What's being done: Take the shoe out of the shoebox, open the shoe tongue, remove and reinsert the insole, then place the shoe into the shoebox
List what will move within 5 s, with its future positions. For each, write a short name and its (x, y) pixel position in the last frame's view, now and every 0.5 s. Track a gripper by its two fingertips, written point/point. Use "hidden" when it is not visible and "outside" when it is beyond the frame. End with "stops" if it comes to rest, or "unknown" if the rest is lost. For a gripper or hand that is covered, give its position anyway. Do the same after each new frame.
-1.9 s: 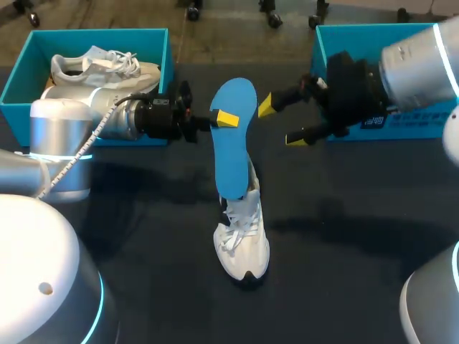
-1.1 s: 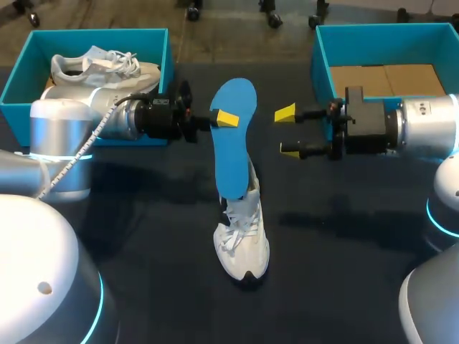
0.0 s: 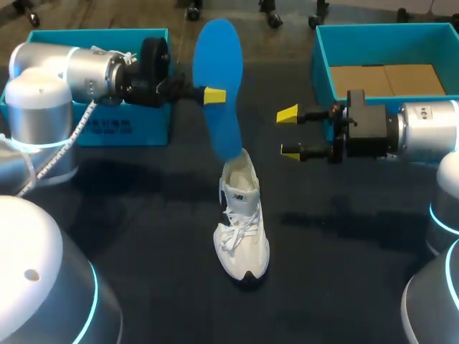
black and blue insole: (219, 86) (218, 85) (216, 87) (216, 92) (217, 102) (218, 113) (225, 116) (238, 117) (247, 116) (250, 114) (252, 108)
robot's left gripper: (226, 95)/(225, 95) (225, 96)/(225, 97) (223, 91)/(223, 92) (224, 94)/(224, 95) (224, 102)/(224, 103) (223, 108)/(223, 109) (231, 113)/(231, 113) (244, 113)/(244, 114) (255, 113)/(255, 114) (252, 108)/(252, 117) (224, 90)/(225, 125)
robot's right gripper: (277, 120)/(281, 149) (277, 120)/(281, 149) (277, 120)/(281, 148) (277, 120)/(281, 148) (277, 120)/(281, 148) (276, 120)/(280, 148) (261, 121)/(264, 149) (249, 127)/(250, 140) (243, 128)/(243, 134) (242, 130)/(242, 132) (246, 123)/(246, 124)

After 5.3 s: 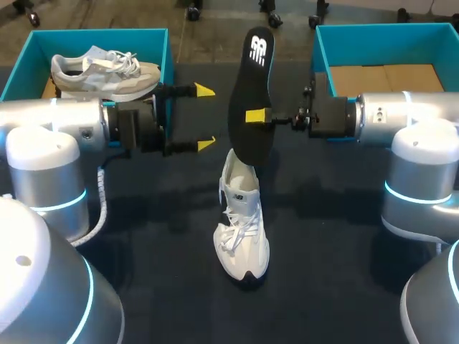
black and blue insole: (252, 101) (247, 96) (247, 94) (246, 97) (244, 100) (242, 100) (241, 101) (238, 105) (236, 113) (235, 121) (237, 133)
robot's left gripper: (213, 96)/(214, 136) (206, 111)/(204, 152) (203, 126)/(201, 165) (207, 125)/(204, 164) (206, 125)/(204, 164) (203, 134)/(201, 171) (205, 145)/(203, 180) (214, 157)/(211, 190) (216, 159)/(213, 191) stops
robot's right gripper: (246, 118)/(246, 119) (241, 117)/(241, 117) (241, 117)/(241, 117) (240, 125)/(240, 125) (237, 124)/(237, 123) (237, 128)/(237, 127) (233, 126)/(233, 125) (235, 128)/(235, 128) (232, 138)/(232, 137) (230, 143)/(230, 143) (232, 154)/(232, 153)

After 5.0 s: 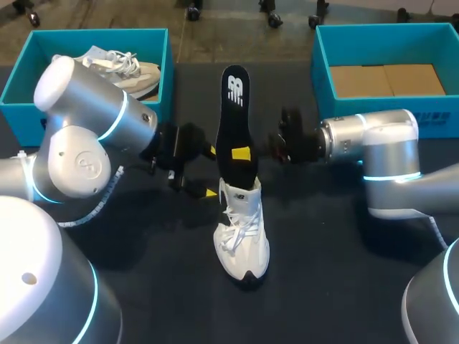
black and blue insole: (237, 133) (235, 146) (234, 158) (237, 156) (239, 156) (238, 165) (239, 172) (241, 173) (240, 179) (241, 183) (242, 183)
robot's right gripper: (232, 154)/(232, 153) (231, 167)/(231, 166) (231, 180)/(231, 179) (231, 178)/(231, 177) (230, 169)/(229, 166) (230, 173)/(231, 172) (229, 186)/(229, 186) (230, 171)/(232, 169) (233, 181)/(234, 181) (231, 185)/(232, 185) (237, 171)/(239, 171)

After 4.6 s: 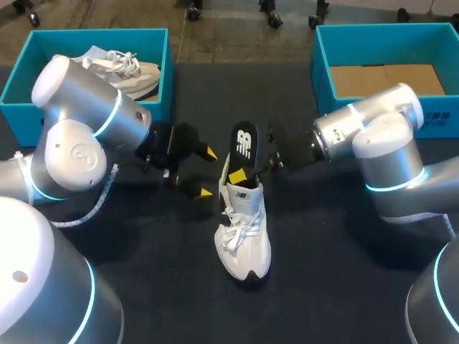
black and blue insole: (242, 183) (242, 183) (240, 192) (240, 197) (240, 198) (239, 208) (242, 211) stops
robot's right gripper: (231, 182)/(232, 182) (238, 170)/(240, 170) (235, 183)/(236, 183) (234, 184)/(235, 185) (238, 173)/(239, 174) (234, 190)/(234, 190) (233, 184)/(235, 185) (237, 174)/(238, 174) (233, 182)/(234, 183) (229, 170)/(233, 171) (223, 150)/(227, 150)

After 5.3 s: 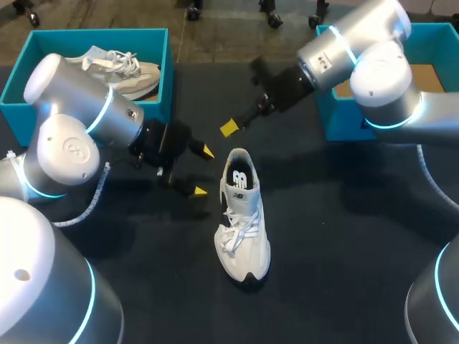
robot's left gripper: (210, 161)/(204, 192) (199, 142)/(191, 173) (183, 125)/(175, 158) (181, 111)/(171, 143) (184, 107)/(175, 139) (186, 108)/(176, 139) (187, 110)/(175, 141) (185, 116)/(173, 147) (184, 122)/(170, 152) (186, 130)/(170, 159) (186, 129)/(170, 158)
robot's right gripper: (223, 134)/(227, 133) (236, 125)/(239, 125) (248, 125)/(248, 125) (251, 138)/(251, 138) (237, 146)/(237, 146) (235, 146)/(235, 146) (245, 153)/(245, 153) (230, 167)/(230, 167) (236, 181)/(236, 181) (243, 191)/(243, 191) (242, 197)/(242, 197)

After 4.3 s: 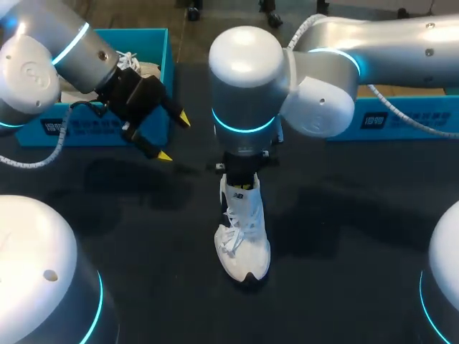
robot's right gripper: (241, 187)/(241, 187) (244, 194)/(244, 194) (242, 195)/(242, 195) (240, 192)/(240, 192) (244, 180)/(244, 180) (241, 183)/(241, 183) (240, 176)/(240, 176) (240, 184)/(240, 184) (234, 184)/(234, 184) (234, 195)/(243, 196) (222, 195)/(259, 195)

